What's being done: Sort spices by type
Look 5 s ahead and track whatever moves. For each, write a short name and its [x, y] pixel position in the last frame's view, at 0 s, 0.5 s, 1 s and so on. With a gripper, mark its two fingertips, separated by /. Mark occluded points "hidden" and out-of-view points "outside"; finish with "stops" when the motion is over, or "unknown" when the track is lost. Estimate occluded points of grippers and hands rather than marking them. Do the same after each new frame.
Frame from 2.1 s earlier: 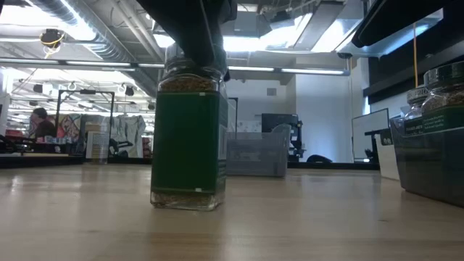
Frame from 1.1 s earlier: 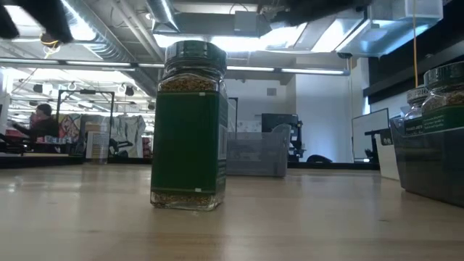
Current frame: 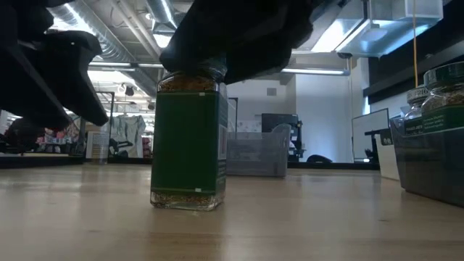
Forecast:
square glass spice jar with green label: [190, 127] [194, 128] [360, 4] hidden hidden hidden hidden hidden hidden hidden hidden
glass spice jar with green lid: [448, 130] [448, 130] [448, 130] [448, 130] [446, 131] [443, 132] [435, 133] stops
glass spice jar with white lid: hidden hidden hidden hidden hidden [461, 113] [456, 123] [463, 126] stops
robot's left gripper: [104, 121]/[65, 124] [104, 125]/[67, 128] [105, 124]/[69, 127] [110, 120]/[75, 123] [114, 120]/[83, 124] [114, 120]/[83, 124] [114, 120]/[83, 124] [114, 120]/[83, 124] [111, 113]/[76, 116] outside outside
robot's right gripper: [165, 66]/[195, 87] [175, 71]/[192, 83] outside outside outside outside/[455, 62] outside/[446, 79] outside/[455, 25] outside [243, 88]/[256, 78] [237, 96]/[249, 84]

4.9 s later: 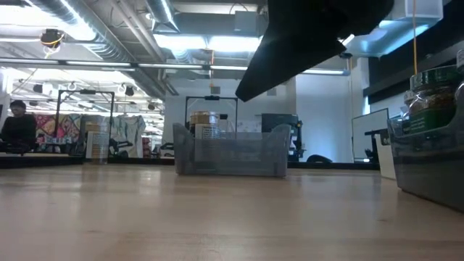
green rectangular spice tin: hidden hidden hidden hidden hidden [11, 172] [57, 174] [85, 175] [85, 175] [85, 171] [86, 162]
robot's left gripper: outside outside outside outside outside [55, 151]/[29, 155] [105, 123]/[46, 118] [115, 113]/[36, 112] [129, 130]/[39, 144] [123, 160]/[28, 187] [122, 172]/[42, 198]

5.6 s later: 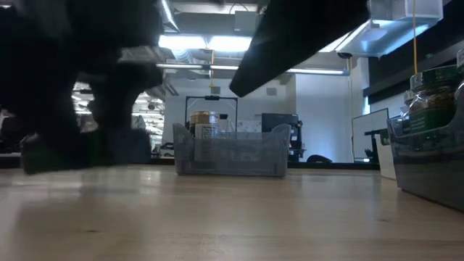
green rectangular spice tin: [86, 151] [167, 75] [199, 43] [210, 105] [208, 151] [204, 146] [204, 146] [203, 146] [202, 146] [201, 146] [204, 144]
robot's left gripper: [122, 161]/[80, 170] [203, 78]/[175, 62] [231, 24]/outside [241, 108]/[233, 96] [241, 119]/[232, 104] [222, 90]/[199, 67] [161, 119]/[121, 107] [174, 126]/[143, 119] [174, 126]/[144, 119] [178, 124]/[149, 115] [178, 124]/[149, 116]
robot's right gripper: [234, 94]/[243, 91] [282, 38]/[271, 50] [284, 59]/[277, 61] [256, 85]/[262, 83] [247, 103]/[255, 96] [253, 83]/[258, 84] [212, 39]/[230, 66] [186, 84]/[216, 96] [187, 86]/[218, 97] [183, 124]/[215, 124] [181, 119]/[206, 118]

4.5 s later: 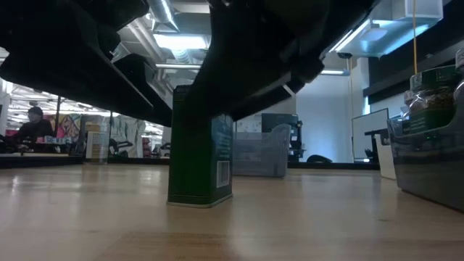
green rectangular spice tin: [201, 146] [204, 144] [333, 36] hidden hidden hidden hidden hidden hidden hidden hidden
robot's left gripper: [178, 124]/[149, 115] [178, 124]/[149, 116] [176, 126]/[148, 117] [175, 127]/[147, 121] [175, 128]/[146, 123] [178, 129]/[153, 123] [179, 129]/[153, 124] [179, 129]/[153, 124] [178, 129]/[153, 123] [190, 120]/[169, 112] outside
robot's right gripper: [183, 124]/[215, 124] [181, 119]/[206, 118] [310, 30]/[314, 34] [382, 41]/[378, 36] [420, 69]/[410, 62] [435, 98]/[418, 87] [448, 122]/[426, 111] [458, 130]/[432, 117] [437, 74]/[417, 78] [333, 0]/[326, 22] [311, 27]/[307, 40]

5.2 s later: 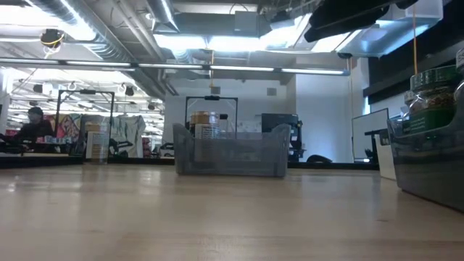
spice bottle with white and tan label: hidden hidden hidden hidden hidden hidden hidden hidden [193, 45] [202, 69] [196, 95]
robot's left gripper: outside outside outside outside outside outside outside [91, 42]/[49, 29] [195, 44]/[188, 46] [205, 67]/[203, 65] [197, 95]/[195, 96]
robot's right gripper: [311, 26]/[306, 39] [298, 31]/[298, 44] [277, 70]/[283, 67] [273, 75]/[279, 73] [273, 74]/[279, 73] [273, 74]/[279, 73] [276, 68]/[280, 70] [289, 57]/[289, 66] [291, 55]/[291, 69] [306, 73]/[304, 82] [303, 73]/[303, 81]

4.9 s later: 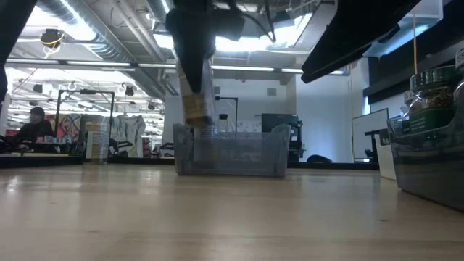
spice bottle with white and tan label: [196, 91] [195, 111] [197, 125] [198, 139] stops
robot's left gripper: [199, 89]/[197, 90] [197, 111]/[194, 115] [199, 115]/[195, 120] [197, 110]/[192, 115] [194, 30]/[194, 25] [191, 18]/[192, 15] [178, 43]/[182, 42] [171, 97]/[178, 101] [173, 102]/[181, 106] stops
robot's right gripper: [303, 73]/[303, 81] [303, 73]/[303, 81] [303, 73]/[303, 81] [303, 73]/[303, 81] [302, 74]/[302, 81] [283, 60]/[288, 63] [254, 72]/[265, 70] [241, 91]/[253, 91] [219, 112]/[233, 112] [211, 127]/[224, 126] [211, 132]/[223, 132]

